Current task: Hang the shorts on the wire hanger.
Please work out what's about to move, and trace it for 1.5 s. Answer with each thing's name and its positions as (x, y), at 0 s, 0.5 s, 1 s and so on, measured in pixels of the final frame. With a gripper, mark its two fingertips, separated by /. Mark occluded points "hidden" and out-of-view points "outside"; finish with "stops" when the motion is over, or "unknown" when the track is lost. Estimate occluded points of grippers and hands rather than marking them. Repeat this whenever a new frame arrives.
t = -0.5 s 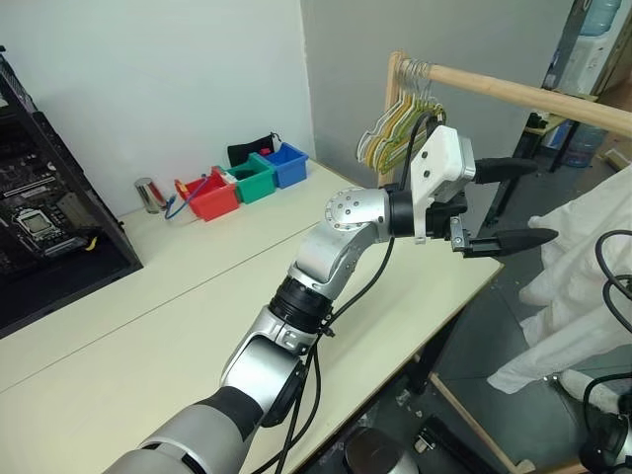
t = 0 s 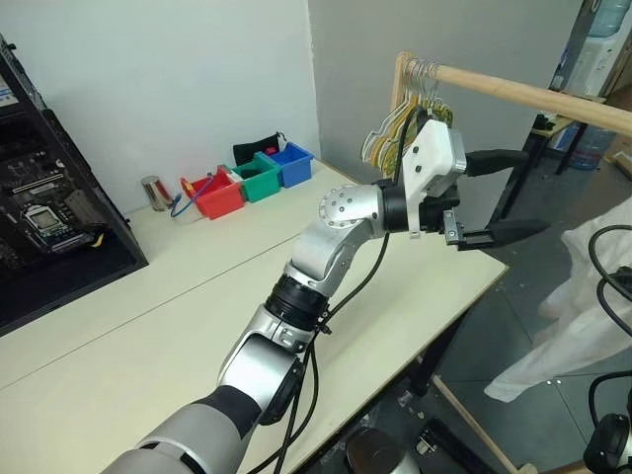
white shorts: (591, 304) (592, 341) (569, 306) (555, 276)
left gripper: (528, 156)/(550, 225) (512, 156)/(534, 218) (468, 165)/(486, 218) (387, 174)/(413, 209)

